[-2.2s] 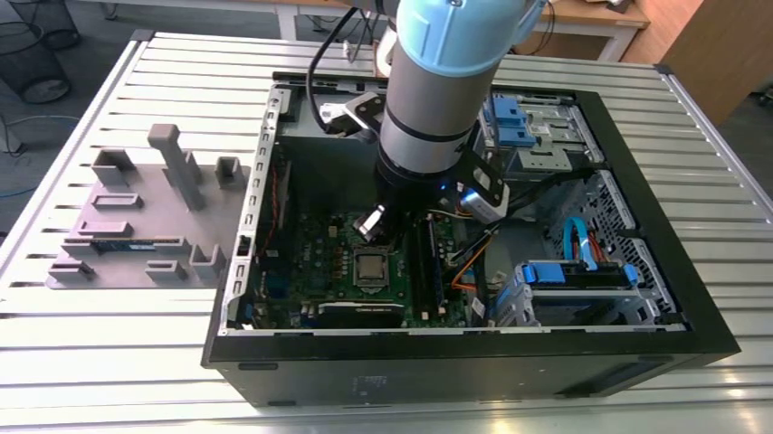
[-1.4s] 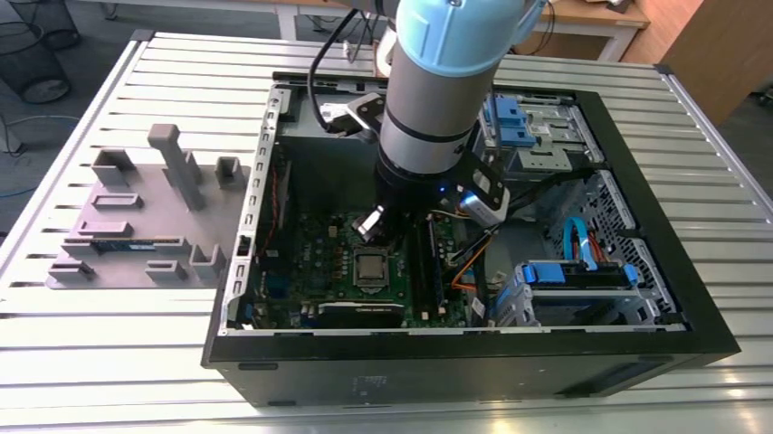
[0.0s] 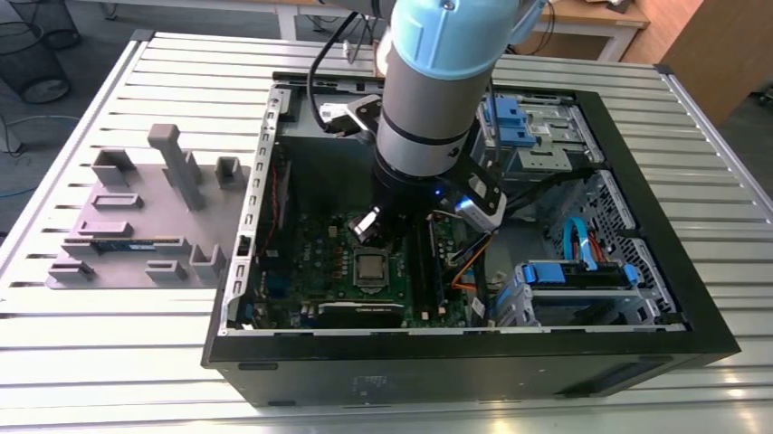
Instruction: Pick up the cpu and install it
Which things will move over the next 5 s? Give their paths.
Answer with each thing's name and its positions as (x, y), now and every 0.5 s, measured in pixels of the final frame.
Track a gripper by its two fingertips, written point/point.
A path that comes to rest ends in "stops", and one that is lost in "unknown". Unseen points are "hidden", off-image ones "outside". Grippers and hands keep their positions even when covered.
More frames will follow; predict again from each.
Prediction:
gripper: (397, 258)/(397, 258) (397, 258)/(397, 258) (397, 259)/(397, 259) (397, 261)/(397, 261) (397, 263)/(397, 263) (397, 266)/(397, 266) (397, 268)/(397, 268) (397, 270)/(397, 270) stops

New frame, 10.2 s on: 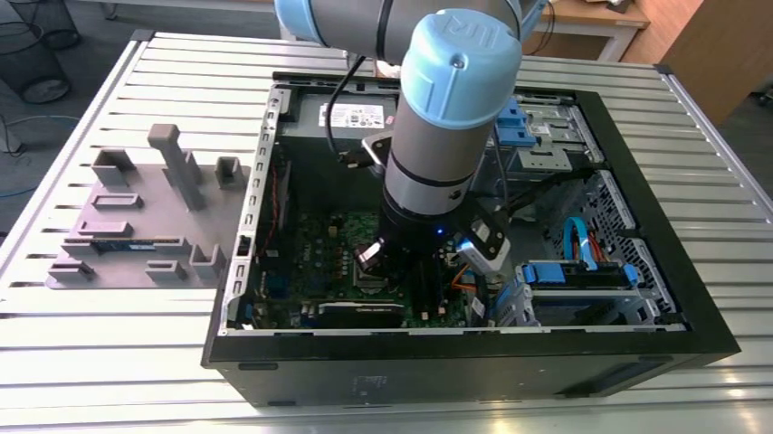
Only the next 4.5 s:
gripper: (405, 289)/(404, 289) (405, 289)/(404, 289) (404, 289)/(404, 289) (405, 286)/(404, 286) (406, 281)/(405, 281) (406, 276)/(406, 276) (406, 276)/(406, 276) (396, 276)/(396, 276) (391, 275)/(390, 275) (391, 271)/(391, 272)

